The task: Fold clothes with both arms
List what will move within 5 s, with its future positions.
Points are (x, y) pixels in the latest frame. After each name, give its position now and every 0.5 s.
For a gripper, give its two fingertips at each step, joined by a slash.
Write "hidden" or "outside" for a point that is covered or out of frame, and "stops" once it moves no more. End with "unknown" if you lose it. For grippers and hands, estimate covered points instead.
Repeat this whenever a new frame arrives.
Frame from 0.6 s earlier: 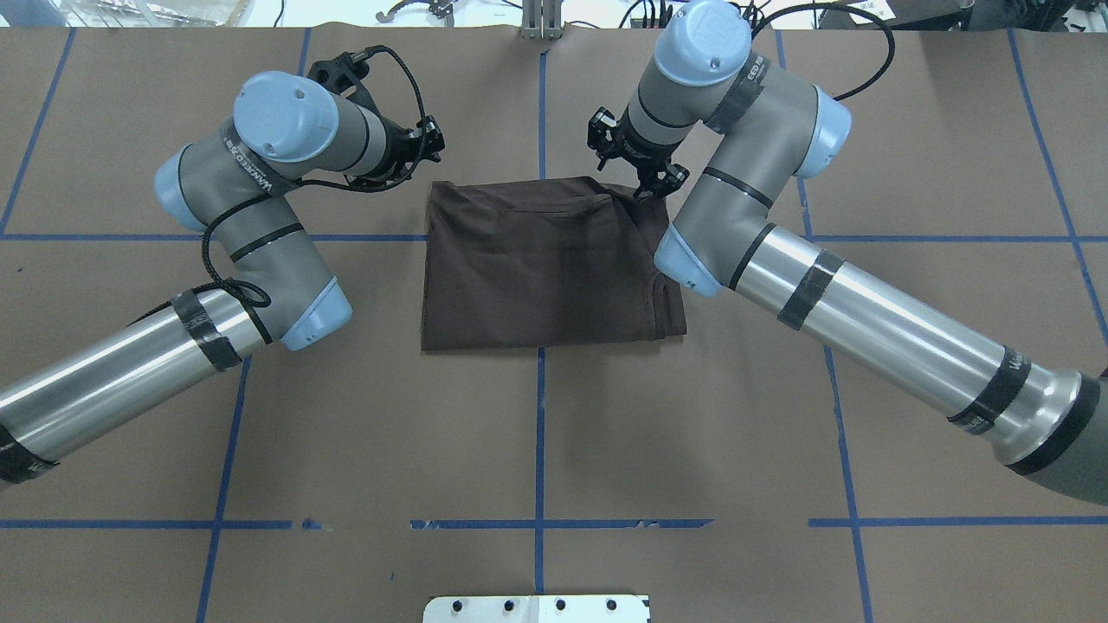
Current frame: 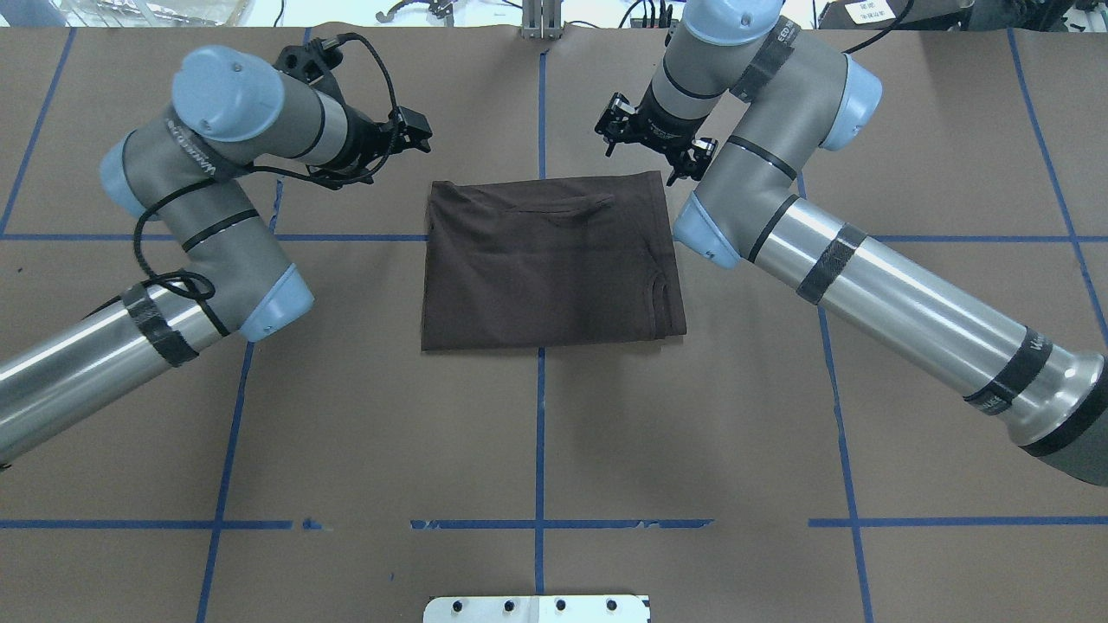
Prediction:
robot's left gripper: (373, 176)/(426, 147) (244, 175)/(305, 160) outside/(55, 130) outside outside outside outside outside outside outside outside
robot's right gripper: (612, 152)/(667, 180) (699, 147)/(762, 159) (930, 144)/(995, 139) outside outside outside outside outside outside outside outside

